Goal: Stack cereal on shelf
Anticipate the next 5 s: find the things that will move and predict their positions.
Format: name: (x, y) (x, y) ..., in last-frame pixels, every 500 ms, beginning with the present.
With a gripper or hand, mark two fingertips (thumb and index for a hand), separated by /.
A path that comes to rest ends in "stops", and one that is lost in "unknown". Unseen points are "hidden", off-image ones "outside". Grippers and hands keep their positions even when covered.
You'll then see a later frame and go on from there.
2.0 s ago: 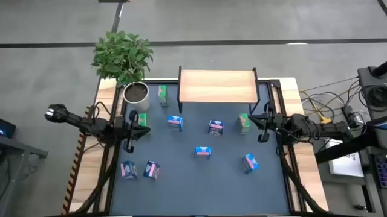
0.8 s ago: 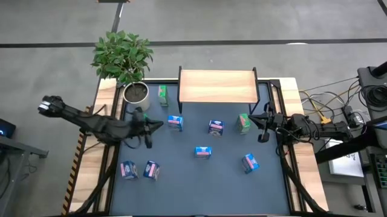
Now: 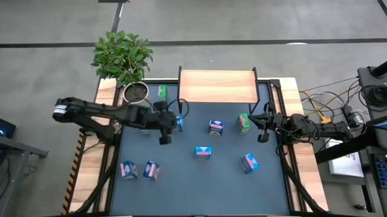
blue cereal box: (175, 124) (175, 124) (175, 124) (177, 125) (199, 114) (203, 91) (196, 80) (194, 76) (193, 73) (191, 70) (191, 70)
robot's left gripper: (175, 120)/(175, 126) (175, 114)/(175, 124) (176, 117)/(176, 124) (178, 119)/(178, 125) (196, 106)/(196, 112) (201, 83)/(201, 89) (195, 73)/(196, 78) (192, 65)/(193, 71) (191, 64)/(192, 70) (192, 63)/(192, 71) (193, 58)/(193, 67)

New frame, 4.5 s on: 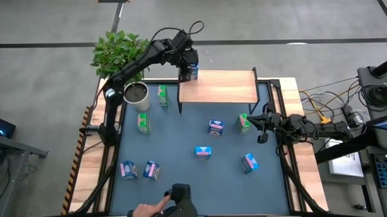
hand on the left: (161, 213)/(170, 196) (157, 214)/(166, 197) (154, 215)/(163, 198) (152, 214)/(161, 200) (154, 212)/(164, 199) (156, 215)/(162, 206) outside outside outside outside outside
robot's left gripper: (192, 63)/(192, 71) (193, 58)/(193, 67) (188, 57)/(188, 63) (185, 61)/(185, 61) (188, 61)/(188, 61) (187, 60)/(187, 60) (191, 94)/(191, 94) (191, 125)/(191, 125) (175, 125)/(175, 125) (151, 132)/(151, 132) (140, 119)/(145, 122)

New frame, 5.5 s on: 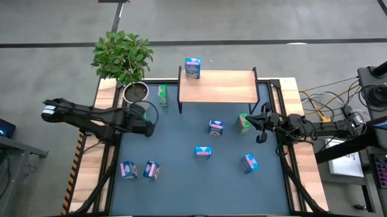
green cereal box: (144, 124) (144, 124) (144, 124) (144, 124) (144, 124) (145, 124) (147, 125) (149, 128) (149, 129) (151, 130) (155, 127)
robot's left gripper: (138, 119)/(147, 123) (139, 119)/(148, 123) (141, 118)/(149, 122) (138, 118)/(148, 123) (138, 119)/(147, 123) (138, 119)/(146, 123) (141, 120)/(148, 124) (147, 122)/(154, 126) (144, 125)/(154, 130) (149, 127)/(155, 130) (155, 125)/(160, 129)

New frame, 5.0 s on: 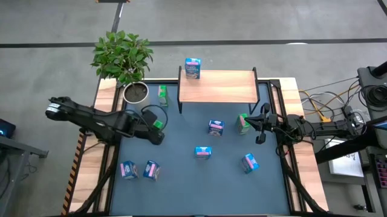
green cereal box: (155, 127) (172, 113) (188, 99) (204, 84) (207, 85) (209, 85) stops
robot's left gripper: (155, 125)/(160, 129) (177, 104)/(181, 110) (194, 90)/(197, 97) (204, 78)/(207, 85) (209, 79)/(212, 85) (211, 80)/(214, 86) (210, 78)/(214, 86) (208, 76)/(211, 85) (198, 96)/(201, 107) (184, 102)/(187, 112) (182, 102)/(185, 112)
robot's right gripper: (243, 120)/(243, 120) (243, 120)/(243, 120) (243, 120)/(243, 120) (243, 120)/(243, 120) (243, 120)/(243, 120) (243, 120)/(243, 120) (243, 120)/(243, 120) (243, 120)/(243, 120) (240, 117)/(240, 117) (229, 102)/(229, 102) (217, 89)/(217, 89)

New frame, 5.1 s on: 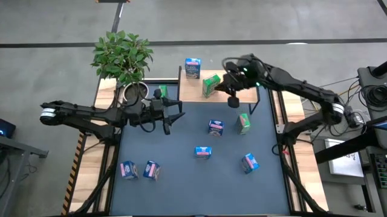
green cereal box: (211, 85) (211, 85) (211, 85) (210, 85) (215, 74) (215, 71) stops
hand on the right: outside outside outside outside (256, 215)/(259, 206) (255, 206)/(258, 195) (258, 206)/(261, 195) (265, 213)/(268, 203) outside outside outside
robot's left gripper: (182, 102)/(185, 112) (182, 102)/(185, 112) (182, 102)/(185, 112) (182, 102)/(185, 112) (182, 102)/(185, 112) (182, 102)/(185, 112) (182, 102)/(185, 112) (182, 106)/(185, 115) (182, 116)/(184, 126) stops
robot's right gripper: (215, 88)/(215, 88) (211, 81)/(211, 73) (212, 83)/(211, 72) (212, 84)/(212, 77) (217, 73)/(217, 68) (217, 69)/(217, 64) (217, 70)/(218, 62) (221, 71)/(222, 63) (224, 114)/(222, 107) (226, 131)/(227, 125) (221, 131)/(223, 123)

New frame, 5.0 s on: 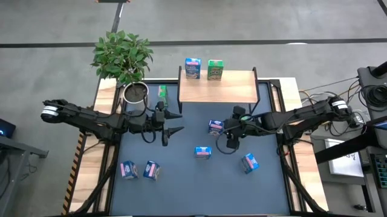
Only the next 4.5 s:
purple cereal box: (216, 128) (216, 128) (218, 126) (220, 125) (223, 120) (229, 99) (235, 79) stops
robot's right gripper: (221, 131)/(223, 123) (218, 130)/(220, 121) (218, 129)/(219, 123) (219, 129)/(220, 124) (229, 115)/(231, 109) (241, 81)/(243, 76) (237, 78)/(240, 71) (243, 74)/(246, 67) (235, 95)/(235, 92) (229, 95)/(229, 95)

